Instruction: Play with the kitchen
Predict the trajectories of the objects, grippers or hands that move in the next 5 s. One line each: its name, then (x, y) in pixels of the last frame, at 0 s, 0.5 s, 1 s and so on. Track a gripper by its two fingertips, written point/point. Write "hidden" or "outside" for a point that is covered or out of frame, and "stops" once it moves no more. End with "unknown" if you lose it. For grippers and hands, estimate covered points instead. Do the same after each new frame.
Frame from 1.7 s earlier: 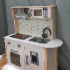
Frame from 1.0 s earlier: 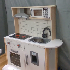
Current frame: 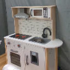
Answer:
gripper: outside/(1, 41) outside/(0, 37) outside/(3, 33) (1, 29)/(5, 28) (4, 26)/(8, 26) (7, 24)/(12, 24) (10, 22)/(15, 22) (13, 20)/(18, 20) (17, 19)/(22, 19) (19, 18)/(25, 19) (22, 18)/(28, 19)

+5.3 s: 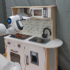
white toy microwave door: (40, 13) (40, 13) (40, 13) (40, 13) (40, 13) (40, 13) (39, 13) (39, 13) stops
gripper: (24, 17)/(29, 18) (26, 17)/(31, 18) (27, 17)/(32, 17) (28, 16)/(33, 16) (29, 16)/(34, 16) (31, 16)/(31, 16) (31, 16)/(31, 16) (30, 16)/(30, 16) (30, 16)/(30, 16) (29, 16)/(29, 16) (29, 17)/(29, 17)

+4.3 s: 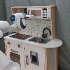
gripper: (29, 16)/(29, 16) (29, 17)/(29, 17) (28, 16)/(28, 16) (24, 16)/(30, 16) (18, 14)/(25, 14) (14, 11)/(21, 12) (13, 9)/(19, 11) (14, 9)/(20, 12) (14, 9)/(20, 12) (14, 9)/(20, 13) (13, 10)/(19, 14)

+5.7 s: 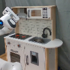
gripper: (13, 10)/(18, 14) (13, 10)/(17, 15) (13, 11)/(17, 16) (13, 11)/(16, 17) (13, 12)/(16, 18) (14, 12)/(16, 19) (15, 13)/(16, 19) (16, 13)/(17, 20) (17, 13)/(18, 20) (19, 13)/(19, 19) (20, 12)/(21, 18)

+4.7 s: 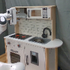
gripper: (19, 12)/(20, 19) (21, 12)/(21, 18) (22, 11)/(22, 17) (25, 11)/(26, 17) (27, 14)/(27, 14) (29, 14)/(29, 14) (31, 14)/(31, 14) (30, 15)/(30, 15) (30, 15)/(30, 15) stops

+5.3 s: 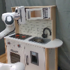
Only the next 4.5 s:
gripper: (29, 15)/(29, 15) (30, 16)/(30, 16) (30, 12)/(30, 19) (28, 12)/(29, 19) (22, 13)/(23, 20) (17, 13)/(19, 19) (11, 13)/(13, 20) (5, 15)/(9, 21) (1, 19)/(5, 24) outside/(2, 30)

